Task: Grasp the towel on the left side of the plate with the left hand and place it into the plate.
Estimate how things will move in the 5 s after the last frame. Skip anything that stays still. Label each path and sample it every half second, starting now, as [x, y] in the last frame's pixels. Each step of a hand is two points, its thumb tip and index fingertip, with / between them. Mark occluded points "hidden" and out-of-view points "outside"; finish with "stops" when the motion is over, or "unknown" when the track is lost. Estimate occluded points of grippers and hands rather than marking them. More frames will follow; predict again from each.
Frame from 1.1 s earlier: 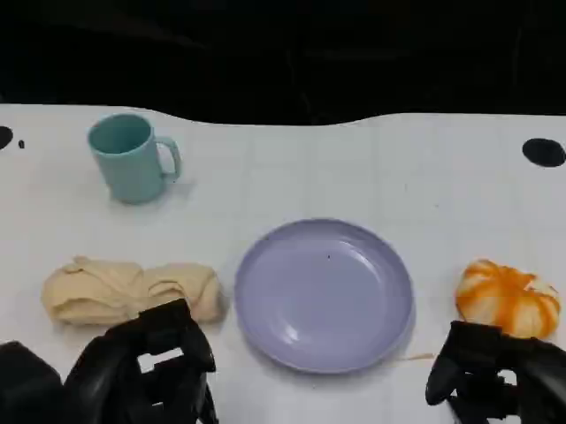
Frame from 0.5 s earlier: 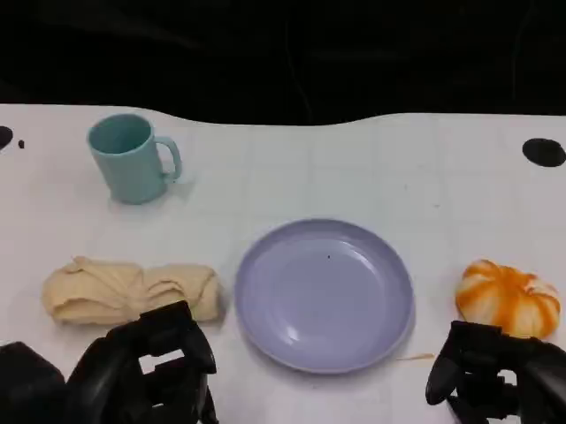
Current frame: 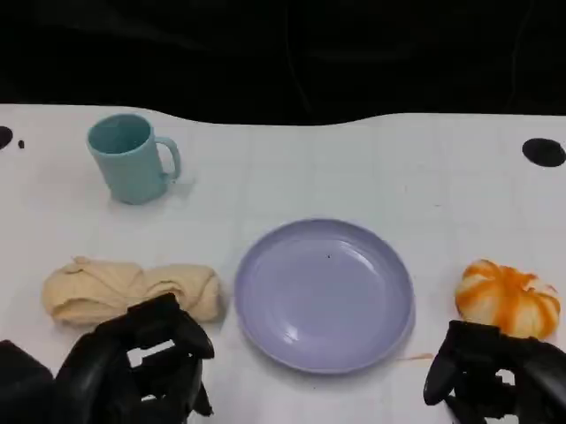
rolled beige towel: [132, 292] [132, 292] [132, 292] [132, 292] [130, 292] [123, 288] [123, 282] [141, 254] [204, 223] [270, 219] [309, 254]
left black robot hand: [210, 413]/[211, 355] [198, 358]/[204, 290] [165, 354]/[172, 238] [143, 329]/[163, 227] [137, 314]/[164, 243] [135, 310]/[155, 262] [147, 307]/[157, 252] [172, 284]/[169, 217] [233, 258]/[236, 186] [292, 259]/[304, 188] [313, 284]/[342, 220]
right black robot hand: [458, 422]/[429, 402] [452, 422]/[423, 403] [451, 422]/[422, 401] [452, 422]/[423, 403] [452, 422]/[423, 406] [452, 422]/[422, 406] [452, 422]/[422, 407] [451, 422]/[421, 410] [450, 422]/[420, 413] [450, 422]/[420, 418] [449, 422]/[419, 418]

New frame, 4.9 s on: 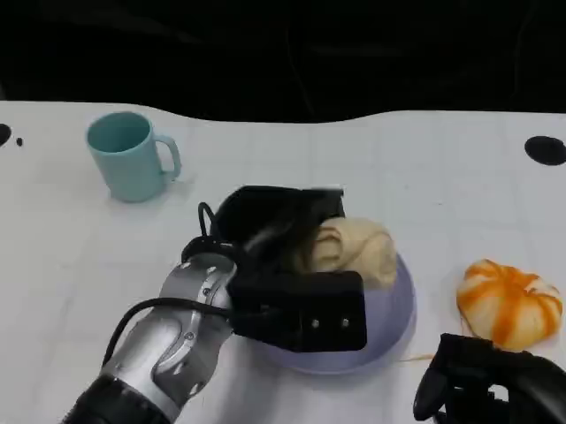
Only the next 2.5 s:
rolled beige towel: [308, 246] [316, 289] [315, 285] stops
left black robot hand: [315, 281]/[341, 217] [308, 299]/[350, 231] [307, 306]/[337, 199] [266, 301]/[304, 245] [236, 355]/[256, 312] [210, 422]/[205, 382]

